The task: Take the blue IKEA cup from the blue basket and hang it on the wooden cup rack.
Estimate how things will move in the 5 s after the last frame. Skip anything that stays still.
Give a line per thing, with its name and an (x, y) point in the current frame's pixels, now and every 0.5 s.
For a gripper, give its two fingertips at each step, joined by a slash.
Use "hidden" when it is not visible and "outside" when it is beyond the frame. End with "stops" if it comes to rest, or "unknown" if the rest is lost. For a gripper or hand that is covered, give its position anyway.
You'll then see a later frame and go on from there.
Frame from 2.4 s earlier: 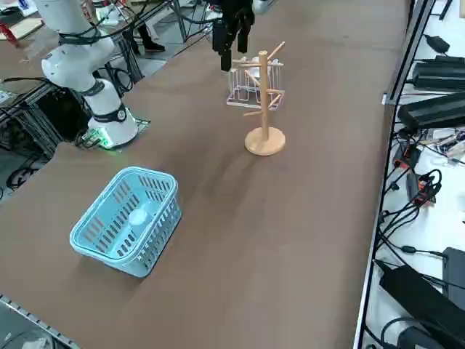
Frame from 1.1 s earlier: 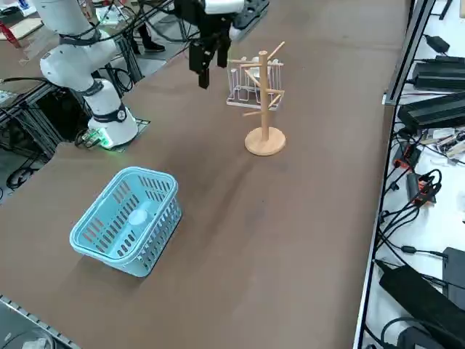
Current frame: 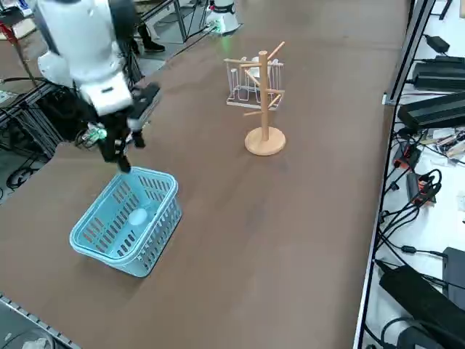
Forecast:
gripper: (127, 171)/(142, 146) (127, 192)/(140, 166) (131, 213)/(143, 187) (135, 220)/(146, 194) (139, 223)/(150, 197) (141, 226)/(151, 200) (140, 229)/(150, 203) (140, 231)/(150, 205) (139, 232)/(149, 206) stops

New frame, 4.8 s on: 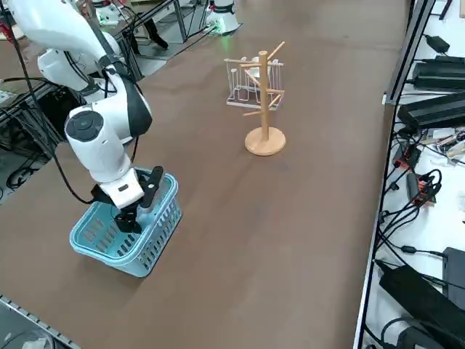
light blue cup: (143, 216) (143, 216) (143, 216) (143, 216) (143, 216) (144, 216) (144, 217) (146, 217) (144, 213) (138, 201) (131, 184)
gripper: (137, 232)/(148, 207) (137, 233)/(147, 207) (136, 233)/(146, 207) (135, 232)/(144, 206) (136, 231)/(144, 208) (136, 231)/(144, 208) (137, 232)/(145, 209) (139, 232)/(146, 208) (135, 224)/(143, 200) (129, 213)/(137, 188) (119, 193)/(127, 167)

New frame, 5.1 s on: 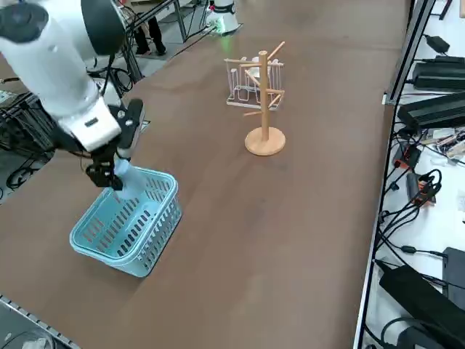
light blue cup: (129, 180) (143, 144) (166, 110) (197, 78) (222, 54) (228, 56) (233, 58) (239, 60) (247, 66) (251, 67) (255, 66)
gripper: (119, 187)/(127, 161) (130, 155)/(135, 128) (165, 110)/(164, 83) (199, 72)/(192, 45) (224, 66)/(211, 38) (227, 72)/(212, 45) (233, 68)/(218, 43) (243, 72)/(228, 48) (249, 79)/(234, 55) (256, 77)/(240, 54) (261, 75)/(246, 53)

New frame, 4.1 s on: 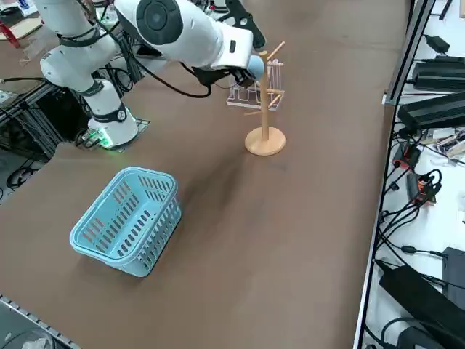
light blue cup: (248, 67) (252, 67) (256, 66) (259, 66) (255, 70) (251, 73) stops
gripper: (251, 78)/(235, 55) (257, 76)/(241, 54) (262, 75)/(246, 53) (263, 77)/(247, 53) (264, 78)/(246, 52) (264, 78)/(246, 52) (254, 72)/(237, 44) (221, 60)/(210, 28) (200, 62)/(200, 30) (192, 66)/(204, 43) (197, 55)/(218, 38)

